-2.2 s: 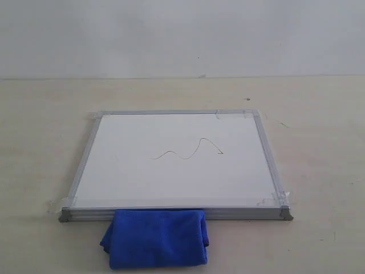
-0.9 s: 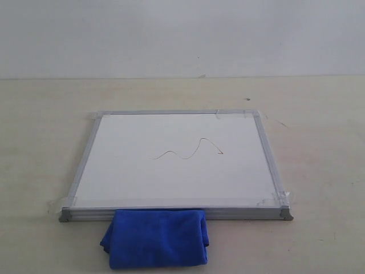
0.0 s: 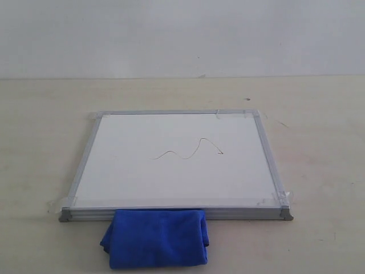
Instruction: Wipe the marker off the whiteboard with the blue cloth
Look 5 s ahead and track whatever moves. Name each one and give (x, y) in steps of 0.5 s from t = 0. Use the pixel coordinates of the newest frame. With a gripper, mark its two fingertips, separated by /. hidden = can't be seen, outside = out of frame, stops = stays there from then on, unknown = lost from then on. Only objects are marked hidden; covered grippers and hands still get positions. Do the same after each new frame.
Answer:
blue cloth: (156, 239) (156, 239) (156, 239) (156, 238) (155, 238) (149, 229) (132, 192) (166, 143) (217, 127) (217, 138) (177, 174)
robot's right gripper: outside (351, 19)/(351, 19) (173, 200)/(185, 168) (149, 268)/(159, 222) (156, 268)/(164, 223) (158, 246)/(160, 236) (139, 196)/(144, 186) (213, 124)/(219, 120) (212, 131)/(218, 127) (213, 143)/(218, 139) (174, 181)/(178, 177)

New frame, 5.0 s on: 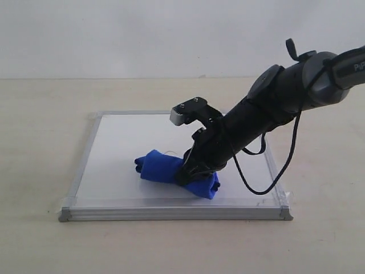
blue cloth: (177, 174) (209, 134) (181, 152) (222, 140) (228, 134) (216, 134) (181, 144) (200, 136) (137, 167) (135, 165) (132, 163)
robot's right gripper: (174, 181)/(178, 177) (204, 140)/(209, 136) (182, 159)/(186, 154) (232, 142)/(236, 137) (187, 165)/(191, 160) (215, 146)/(220, 142) (141, 177)/(144, 171) (204, 143)/(208, 139) (139, 183)/(142, 177) (190, 145)/(195, 141) (127, 179)/(131, 174)

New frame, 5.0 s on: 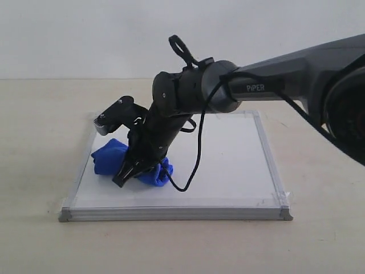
blue cloth: (132, 163) (196, 144) (260, 125) (282, 133) (293, 148) (291, 149) stops
robot's right gripper: (127, 179)/(131, 174) (215, 143)/(219, 139) (212, 151)/(217, 148) (299, 150)/(307, 148) (286, 150)/(294, 148) (268, 153)/(299, 149) (272, 130)/(295, 127) (283, 151)/(283, 151) (299, 100)/(299, 100) (331, 58)/(331, 58) outside

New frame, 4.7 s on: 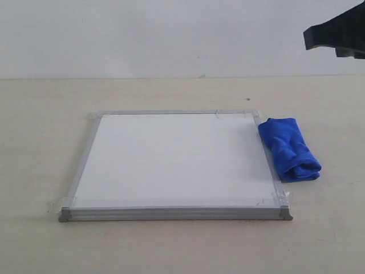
robot's right gripper: (339, 49)/(339, 49) outside outside outside outside outside outside stops

